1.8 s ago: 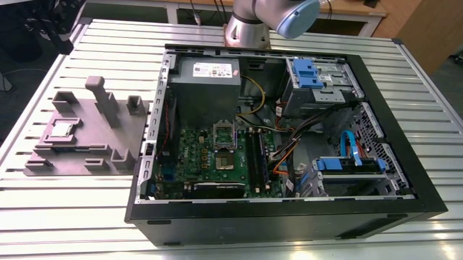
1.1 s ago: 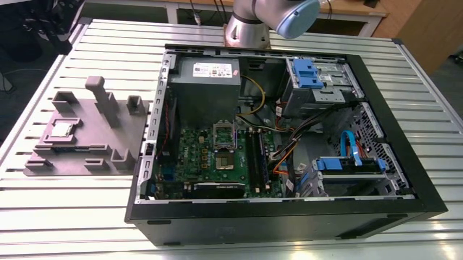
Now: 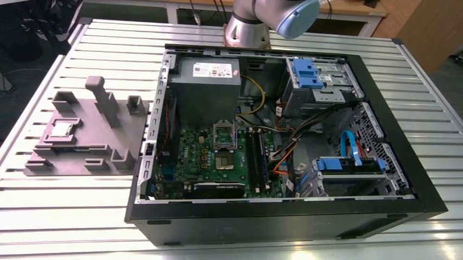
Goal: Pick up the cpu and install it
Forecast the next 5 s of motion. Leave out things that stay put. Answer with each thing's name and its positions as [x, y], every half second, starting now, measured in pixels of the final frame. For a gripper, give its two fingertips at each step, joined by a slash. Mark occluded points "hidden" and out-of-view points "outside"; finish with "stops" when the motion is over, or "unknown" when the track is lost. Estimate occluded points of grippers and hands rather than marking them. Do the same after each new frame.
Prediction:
gripper: [65, 55]/[65, 55] [64, 55]/[64, 55] [62, 55]/[62, 55] [62, 55]/[62, 55] [61, 55]/[61, 55] [61, 55]/[60, 55] [60, 56]/[60, 56] [59, 56]/[58, 56] stops

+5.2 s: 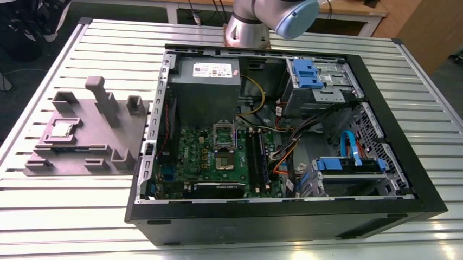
gripper: [54, 56]/[54, 56] [53, 56]/[52, 56] [52, 56]/[52, 56] [50, 56]/[50, 56] [50, 56]/[50, 56] [48, 56]/[48, 56] [48, 56]/[48, 56] [47, 56]/[47, 56] [43, 56]/[43, 56] [42, 56]/[42, 56] [36, 56]/[36, 56]

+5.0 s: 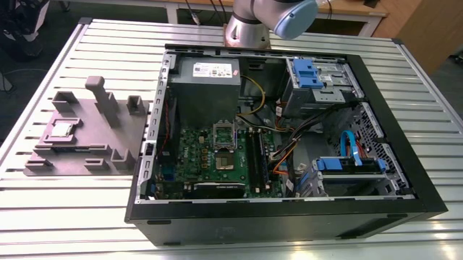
gripper: [36, 56]/[36, 56] [27, 56]/[27, 56] [21, 56]/[20, 56] [20, 56]/[20, 56] [20, 56]/[20, 56] [18, 57]/[17, 57] [14, 57]/[14, 57] [14, 57]/[14, 57] [14, 57]/[14, 57] [17, 57]/[12, 57] [23, 57]/[5, 57]

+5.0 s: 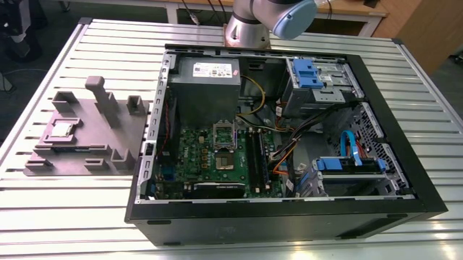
gripper: [23, 57]/[5, 57] [28, 56]/outside [30, 57]/outside [31, 60]/outside [31, 64]/outside [33, 67]/[1, 67] [34, 69]/[3, 69] [34, 70]/[3, 70] [35, 72]/[4, 71] [37, 74]/[6, 74] [38, 76]/[7, 75]

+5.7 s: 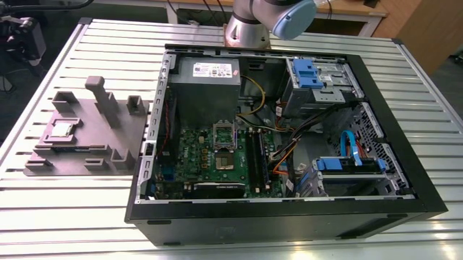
gripper: [39, 78]/[9, 78] [40, 79]/[10, 79] [41, 80]/[11, 79] [41, 80]/[12, 80] [42, 81]/[12, 81] [43, 82]/[13, 82] [43, 83]/[14, 82] [44, 83]/[14, 83] stops

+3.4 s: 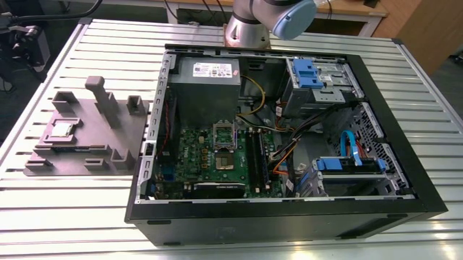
gripper: [44, 83]/[14, 83] [44, 84]/[14, 83] [44, 84]/[15, 84] [45, 86]/[16, 85] [46, 86]/[16, 86] [46, 88]/[17, 88] [46, 88]/[17, 88] [47, 90]/[18, 90] stops

